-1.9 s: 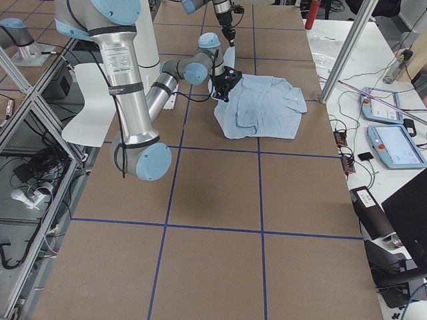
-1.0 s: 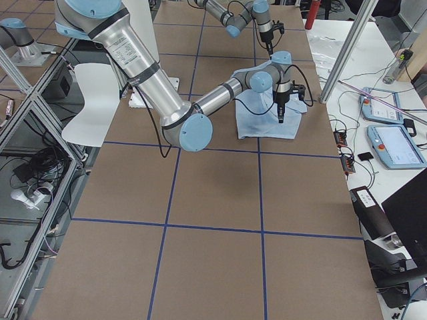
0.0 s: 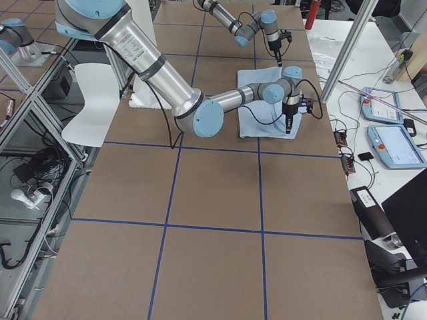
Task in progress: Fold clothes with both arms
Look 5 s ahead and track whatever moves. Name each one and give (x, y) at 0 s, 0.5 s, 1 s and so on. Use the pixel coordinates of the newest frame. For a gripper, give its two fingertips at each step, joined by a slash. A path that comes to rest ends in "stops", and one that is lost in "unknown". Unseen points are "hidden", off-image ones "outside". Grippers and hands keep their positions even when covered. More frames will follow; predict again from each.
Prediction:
light blue shirt: (269, 104) (269, 105) (269, 105) (269, 105) (269, 105) (269, 105) (269, 105) (269, 105) (269, 105) (260, 107) (248, 109)
robot's left gripper: (280, 67)/(280, 67) (281, 67)/(281, 67) (281, 64)/(282, 68) (280, 63)/(281, 66) (279, 62)/(280, 66) (279, 62)/(280, 66) (279, 62)/(280, 66) (278, 63)/(280, 66) (278, 63)/(279, 66) (278, 63)/(279, 66) (270, 64)/(272, 66)
robot's right gripper: (287, 133)/(287, 133) (287, 136)/(287, 136) (287, 129)/(286, 134) (264, 119)/(260, 129) (253, 124)/(246, 133) (255, 127)/(247, 136) (253, 128)/(244, 137) (249, 131)/(240, 140) (246, 133)/(240, 140) (242, 134)/(242, 134) (216, 124)/(216, 124)

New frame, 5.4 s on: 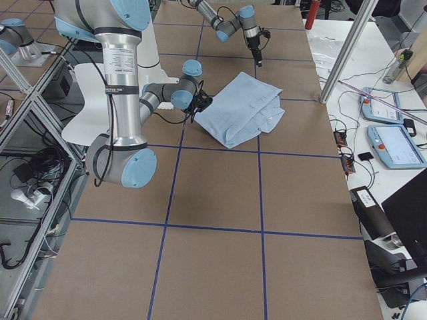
light blue shirt: (240, 110) (232, 111) (223, 112) (214, 113) (214, 113) (214, 113) (223, 108) (233, 103) (240, 99) (246, 97) (246, 97)
robot's left gripper: (257, 65)/(259, 67) (242, 67)/(244, 68) (226, 74)/(230, 76) (224, 77)/(228, 80) (224, 78)/(228, 81) (226, 80)/(228, 80) (239, 75)/(239, 75) (273, 74)/(273, 74) (278, 69)/(280, 71) (264, 57)/(266, 58) (258, 52)/(259, 53)
robot's right gripper: (190, 113)/(190, 113) (165, 106)/(165, 106) (176, 101)/(168, 105) (195, 101)/(181, 108) (197, 102)/(182, 108) (197, 103)/(183, 109) (198, 103)/(183, 109) (203, 101)/(189, 107) (216, 93)/(202, 101) (209, 90)/(202, 101) (206, 93)/(208, 103)

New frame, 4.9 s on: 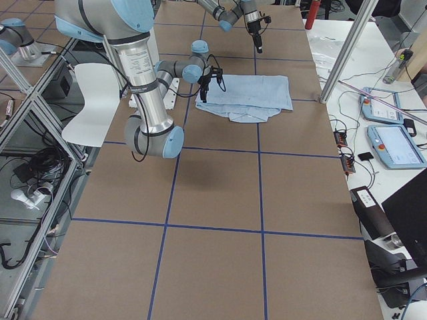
robot's right gripper: (206, 92)/(207, 103) (207, 94)/(211, 103) (207, 98)/(212, 107) (206, 107)/(211, 115) (204, 114)/(208, 124) (202, 104)/(201, 114) (204, 96)/(194, 104) (206, 98)/(193, 104) stops

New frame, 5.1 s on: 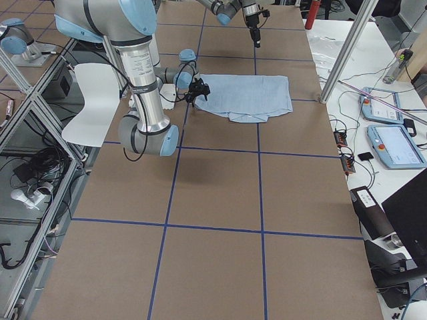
robot's left gripper: (257, 48)/(259, 48) (257, 48)/(258, 48) (257, 47)/(259, 48) (256, 47)/(259, 47) (234, 58)/(238, 58) (207, 70)/(211, 70) (199, 75)/(202, 76) (197, 77)/(200, 78) stops
robot's right gripper: (206, 101)/(194, 106) (203, 102)/(196, 105) (202, 102)/(199, 104) (202, 102)/(202, 102) (201, 104)/(201, 104) stops

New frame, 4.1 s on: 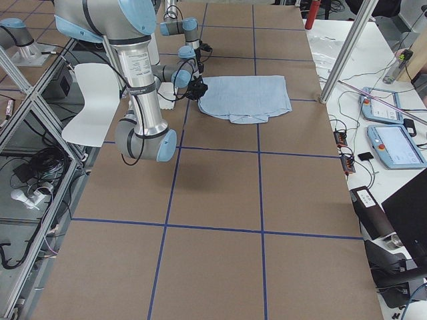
light blue shirt: (244, 98) (244, 98) (244, 98) (245, 98) (246, 98) (248, 98) (252, 97) (256, 96) (260, 95) stops
robot's left gripper: (197, 78)/(200, 79) (197, 79)/(200, 80) (199, 80)/(200, 80) (199, 75)/(199, 75) (205, 63)/(205, 63) (232, 58)/(232, 58) (255, 58)/(255, 58) (269, 62)/(269, 62) (275, 68)/(275, 68) (279, 70)/(279, 70) (279, 69)/(281, 70)
robot's right gripper: (199, 103)/(199, 103) (199, 103)/(198, 103) (198, 103)/(198, 103) (198, 102)/(198, 102) (200, 93)/(200, 93) (224, 87)/(224, 87) (250, 85)/(250, 85) (267, 87)/(266, 87) (276, 93)/(275, 93) (280, 97)/(280, 97) (284, 97)/(282, 98)

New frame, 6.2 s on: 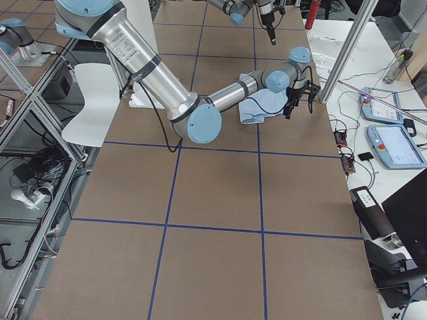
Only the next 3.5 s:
robot's left gripper: (273, 44)/(274, 46) (269, 19)/(267, 22) (262, 2)/(259, 6) outside outside stops
robot's right gripper: (295, 106)/(287, 117) (291, 141)/(288, 157) (274, 180)/(275, 200) (251, 198)/(252, 220) (246, 198)/(246, 221) (248, 190)/(248, 212) (248, 185)/(246, 206) (243, 185)/(241, 207)

